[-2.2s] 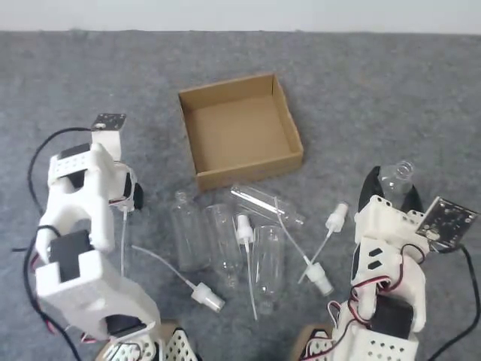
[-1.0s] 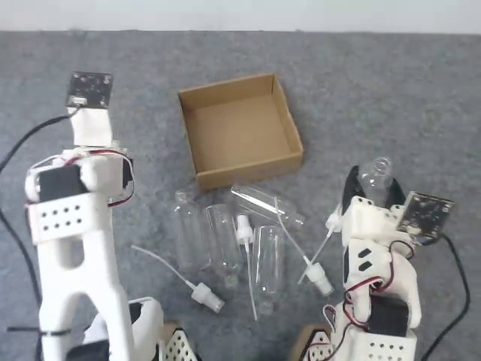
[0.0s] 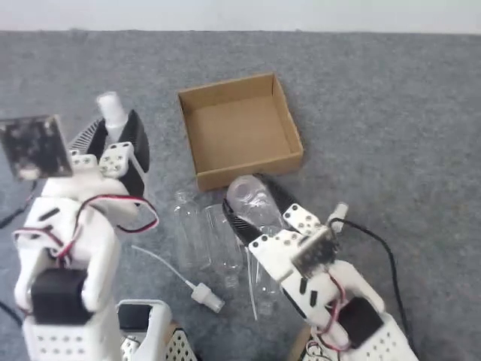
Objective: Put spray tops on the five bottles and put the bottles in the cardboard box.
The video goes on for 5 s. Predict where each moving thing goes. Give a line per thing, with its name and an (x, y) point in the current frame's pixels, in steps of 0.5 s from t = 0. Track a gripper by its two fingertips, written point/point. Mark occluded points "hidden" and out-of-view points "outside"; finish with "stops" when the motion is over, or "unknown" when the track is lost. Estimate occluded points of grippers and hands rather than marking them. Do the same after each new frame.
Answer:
white spray top with tube: (119, 129) (150, 123) (150, 127) (158, 147) (156, 152) (155, 156) (156, 158) (157, 160) (162, 161) (171, 162) (194, 170)
clear plastic bottle: (255, 202) (235, 220) stops
left gripper: (104, 117)/(133, 110) (133, 106)/(165, 101) (132, 111)/(165, 105) (135, 131)/(174, 126) (132, 138)/(171, 132) (130, 144)/(170, 136) (132, 145)/(172, 138) (133, 147)/(174, 140) (139, 147)/(180, 142) (150, 145)/(188, 143) (177, 150)/(211, 152)
right gripper: (225, 199)/(255, 174) (207, 220)/(232, 193) (203, 225)/(227, 198) stops

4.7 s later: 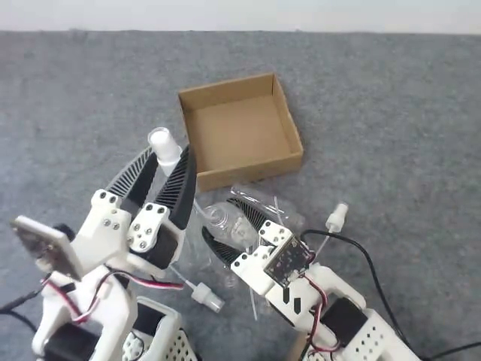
white spray top with tube: (174, 163) (208, 174) (215, 178) (227, 186) (236, 194) (238, 200) (237, 201) (232, 198) (237, 201) (240, 200) (240, 198)
clear plastic bottle: (232, 224) (237, 221) (245, 217) (250, 214) (250, 214) (250, 214) (250, 214) (250, 214) (250, 213) (250, 213) (253, 210)
left gripper: (153, 145)/(189, 144) (193, 153)/(225, 157) (201, 157)/(231, 163) (215, 165)/(244, 175) (227, 174)/(255, 186) (230, 177)/(258, 193) (224, 175)/(250, 188) (223, 173)/(245, 184) (221, 173)/(250, 189) (198, 165)/(235, 179) (143, 151)/(185, 155)
right gripper: (203, 226)/(228, 199) (207, 224)/(232, 196) (215, 218)/(240, 190) (220, 215)/(245, 187) (220, 215)/(245, 186) (220, 215)/(246, 186) (220, 215)/(246, 186) (220, 214)/(245, 185) (220, 214)/(245, 185) (220, 214)/(246, 186) (224, 205)/(252, 183)

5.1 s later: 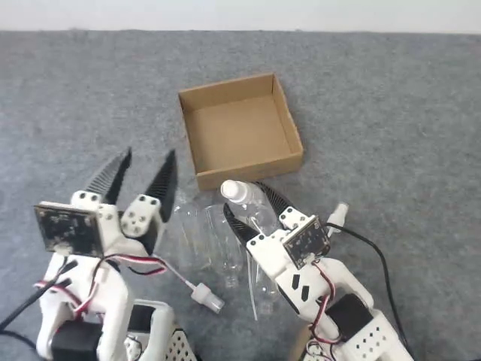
white spray top with tube: (240, 198) (240, 198) (240, 198) (245, 193) (253, 178) (223, 131) (195, 110) (200, 75) (210, 58) (207, 69) (196, 80)
clear plastic bottle: (253, 209) (253, 209) (253, 209) (258, 203) (265, 185) (241, 145) (213, 126) (211, 96) (214, 82) (211, 92) (202, 101)
left gripper: (131, 147)/(174, 149) (101, 169)/(118, 168) (96, 180)/(102, 179) stops
right gripper: (225, 203)/(253, 182) (225, 203)/(253, 182) (225, 203)/(253, 181) (228, 198)/(258, 174) (229, 179)/(265, 150) (206, 138)/(243, 109) (181, 118)/(215, 93) (184, 84)/(219, 70) (192, 68)/(227, 62) (191, 76)/(223, 73) (181, 88)/(211, 81)

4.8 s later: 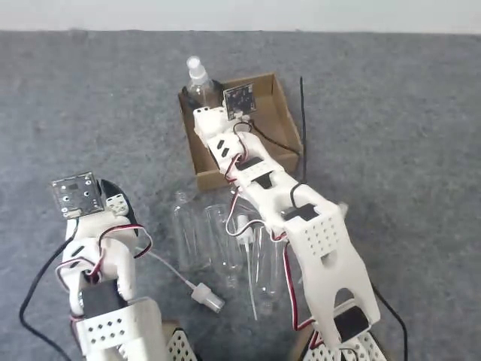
white spray top with tube: (199, 79) (192, 82) (194, 83) (190, 85) (190, 86) (194, 86) (194, 86) (194, 86) (191, 82) stops
clear plastic bottle: (204, 100) (198, 103) (198, 103) (197, 105) (197, 107) (199, 108) (199, 108) (199, 108) (197, 105) stops
right gripper: (184, 86)/(214, 80) (177, 89)/(207, 82) (178, 92)/(209, 82) (173, 105)/(211, 95) (173, 116)/(213, 106) (179, 120)/(205, 115) (186, 126)/(197, 123) (195, 130)/(204, 127) (193, 125)/(202, 122) (197, 124)/(206, 121) (200, 124)/(209, 121)

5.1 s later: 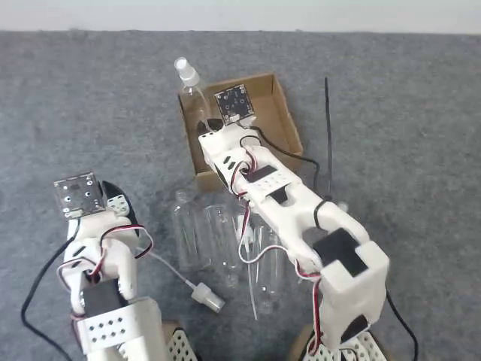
clear plastic bottle: (268, 265) (268, 265) (268, 265) (268, 265) (268, 265) (276, 265) (278, 264) (277, 263) (283, 255) (310, 230) (334, 214)
right gripper: (200, 122)/(209, 119) (207, 122)/(217, 118) (232, 159)/(242, 156) (253, 197)/(265, 191) (253, 224)/(273, 217) (252, 247)/(280, 238) (252, 253)/(284, 243) (255, 253)/(285, 243) (264, 241)/(294, 236) (297, 213)/(327, 219) (329, 197)/(350, 213)

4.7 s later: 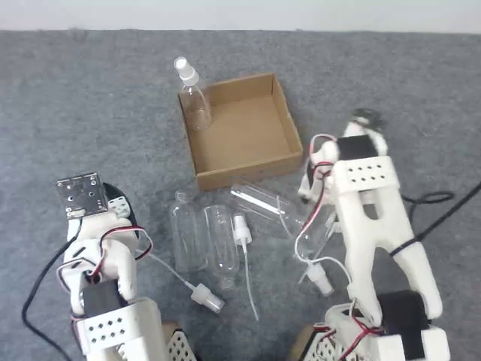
clear plastic bottle: (320, 220) (343, 211) (365, 201) (366, 202) (367, 206) (365, 221) stops
white spray top with tube: (331, 229) (331, 229) (331, 229) (330, 231) (328, 235) (321, 246) stops
right gripper: (310, 202)/(340, 212) (342, 194)/(357, 214) (374, 187)/(375, 216) (374, 188)/(375, 217) (374, 192)/(375, 221) (377, 208)/(377, 238) (380, 205)/(380, 241) (377, 203)/(391, 233) (372, 211)/(404, 226) (361, 214)/(399, 221) (349, 220)/(389, 209)

